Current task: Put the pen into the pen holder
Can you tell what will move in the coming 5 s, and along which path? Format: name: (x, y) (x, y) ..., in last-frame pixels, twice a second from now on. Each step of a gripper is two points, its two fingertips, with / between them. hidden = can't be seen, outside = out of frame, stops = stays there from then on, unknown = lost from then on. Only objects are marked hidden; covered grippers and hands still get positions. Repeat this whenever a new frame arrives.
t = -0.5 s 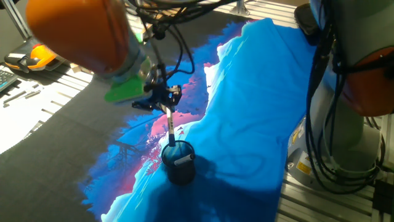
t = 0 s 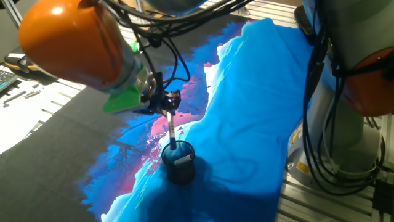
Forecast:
white marker pen with blue cap: (171, 129) (170, 131) (170, 133) (169, 134) (169, 134) (171, 134) (174, 134) (177, 133) (177, 135) (176, 137) (177, 139)
gripper: (168, 113)/(172, 112) (167, 116)/(171, 115) (166, 118)/(171, 117) (166, 118)/(171, 117) (166, 118)/(171, 117) (166, 118)/(171, 117) (173, 116)/(178, 115) (176, 116)/(180, 115) (174, 118)/(179, 117) stops

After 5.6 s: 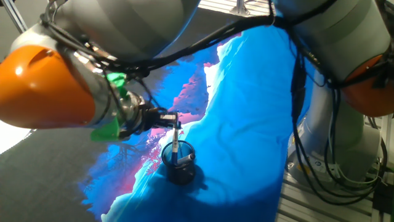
white marker pen with blue cap: (175, 143) (175, 143) (175, 142) (175, 142) (174, 143) (174, 144) (174, 144) (173, 151) (172, 156) stops
gripper: (174, 125)/(178, 125) (174, 126)/(178, 126) (174, 127)/(178, 127) (174, 129)/(178, 130) (173, 132)/(177, 132) (173, 132)/(177, 132) (173, 132)/(176, 132) (172, 133)/(177, 133) (170, 131)/(178, 131) (169, 125)/(177, 124) (168, 118)/(177, 116)

